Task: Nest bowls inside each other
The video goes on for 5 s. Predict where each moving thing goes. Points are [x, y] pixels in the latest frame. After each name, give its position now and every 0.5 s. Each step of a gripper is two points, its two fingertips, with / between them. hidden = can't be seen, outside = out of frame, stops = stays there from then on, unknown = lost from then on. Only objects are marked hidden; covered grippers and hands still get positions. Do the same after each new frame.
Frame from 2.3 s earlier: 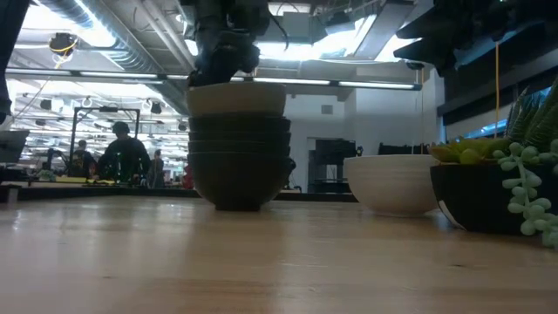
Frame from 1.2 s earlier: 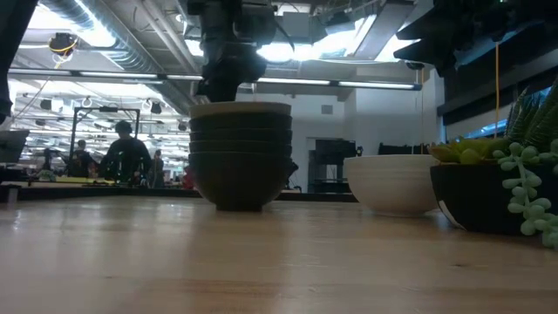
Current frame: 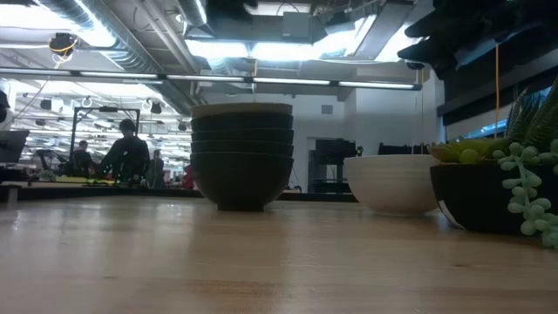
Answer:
white bowl: [398, 185] [398, 185] [398, 185] [398, 185] [398, 185] [398, 185] [398, 185] [397, 185] [400, 185] [393, 170] [335, 78]
black planter with succulents: [500, 174] [500, 174] [500, 174] [500, 174] [500, 174] [500, 174] [500, 174] [500, 174] [510, 176] [523, 178] [524, 178]
robot's left gripper: [252, 25]/[255, 13] [255, 8]/outside [238, 21]/[237, 7] [199, 37]/[197, 25] [196, 39]/[193, 27] [195, 41]/[193, 29] [194, 45]/[191, 33] [194, 45]/[191, 33] [192, 48]/[189, 37] stops
robot's right gripper: [404, 35]/[397, 53] outside/[405, 19] [406, 11]/[397, 34] [398, 60]/[395, 78] [415, 105]/[425, 114] [425, 147]/[436, 152] [428, 164]/[440, 166] [425, 170]/[437, 172] [428, 171]/[429, 171] [412, 160]/[412, 160] [352, 80]/[352, 80]

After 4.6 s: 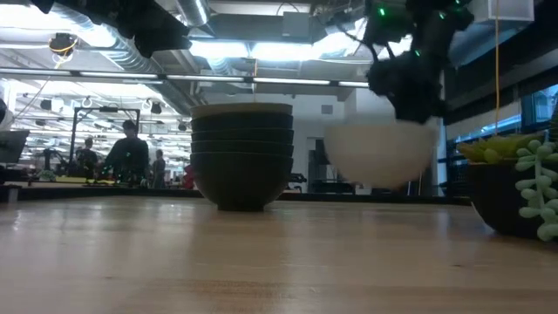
white bowl: [381, 154] [325, 72] [287, 64] [268, 87] [250, 111] [246, 115] stops
robot's left gripper: [192, 49]/[189, 38] [192, 49]/[189, 38] [189, 54]/[186, 43] [186, 61]/[182, 51] [183, 65]/[179, 56] [183, 65]/[179, 56] [177, 75]/[173, 67] [170, 88]/[167, 82] [170, 88]/[168, 83] [172, 89]/[172, 83] [177, 86]/[177, 79]
robot's right gripper: [399, 148]/[399, 148] [339, 68]/[339, 68] [284, 65]/[284, 65] [269, 94]/[269, 94] [269, 107]/[269, 107] [257, 101]/[260, 104] [257, 71]/[265, 79] [296, 39]/[304, 43] [333, 51]/[340, 58] [360, 48]/[362, 62] [360, 46]/[363, 60]

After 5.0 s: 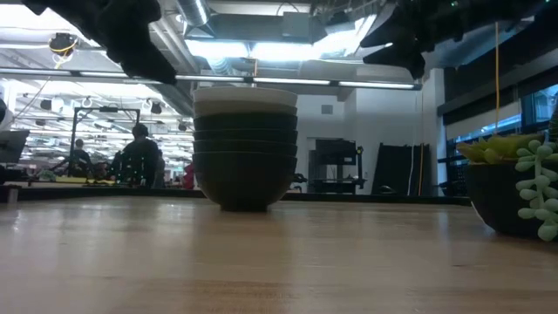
robot's left gripper: [177, 86]/[177, 79] [179, 110]/[177, 112] [193, 133]/[186, 137] [209, 138]/[200, 144] [211, 153]/[200, 159] [215, 165]/[203, 171] [215, 174]/[206, 179] [209, 176]/[207, 177] [205, 175]/[204, 175] [218, 120]/[218, 120] [239, 39]/[239, 39]
robot's right gripper: [360, 46]/[363, 60] [360, 44]/[362, 58] [360, 44]/[362, 58] [360, 45]/[363, 60] [360, 47]/[363, 62] [361, 49]/[364, 64] [361, 50]/[364, 64] [361, 50]/[364, 65] [361, 50]/[364, 65] [362, 52]/[365, 66] [364, 57]/[367, 71]

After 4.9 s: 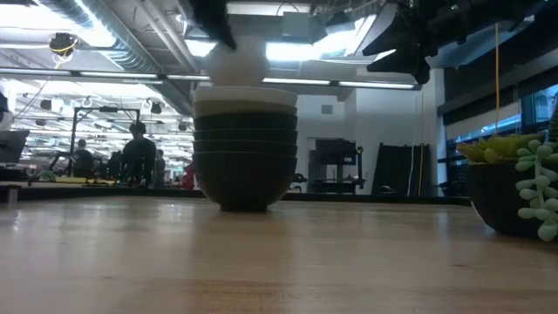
white bowl: [235, 61] [246, 32] [250, 43] [246, 73] [242, 96] [240, 104] stops
robot's left gripper: [232, 54]/[232, 54] outside [239, 23]/[239, 23] [242, 73]/[242, 73] [233, 94]/[232, 93] [230, 100]/[227, 98] [247, 88]/[242, 83] [263, 7]/outside outside [179, 28]/[177, 16] [163, 55]/[160, 45]
robot's right gripper: [362, 54]/[366, 68] [365, 57]/[368, 72] [366, 54]/[368, 70] [371, 60]/[372, 76] [371, 61]/[371, 75] [371, 60]/[371, 75] [371, 60]/[371, 75] [373, 55]/[372, 70] [399, 31]/[398, 43] [413, 46]/[413, 57] [419, 63]/[418, 74]

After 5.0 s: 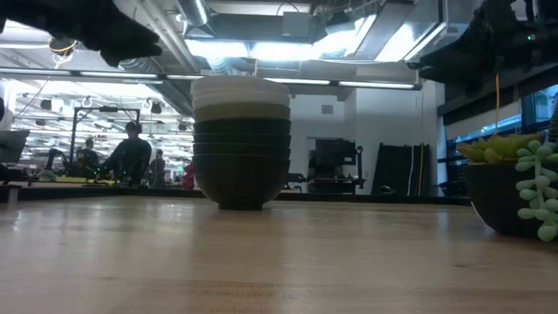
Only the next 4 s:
robot's left gripper: [163, 55]/[160, 45] [158, 67]/[156, 57] [155, 73]/[159, 66] stops
robot's right gripper: [419, 63]/[418, 74] [420, 64]/[419, 75] [419, 72]/[423, 81] [424, 79]/[431, 84] [419, 81]/[423, 87] stops

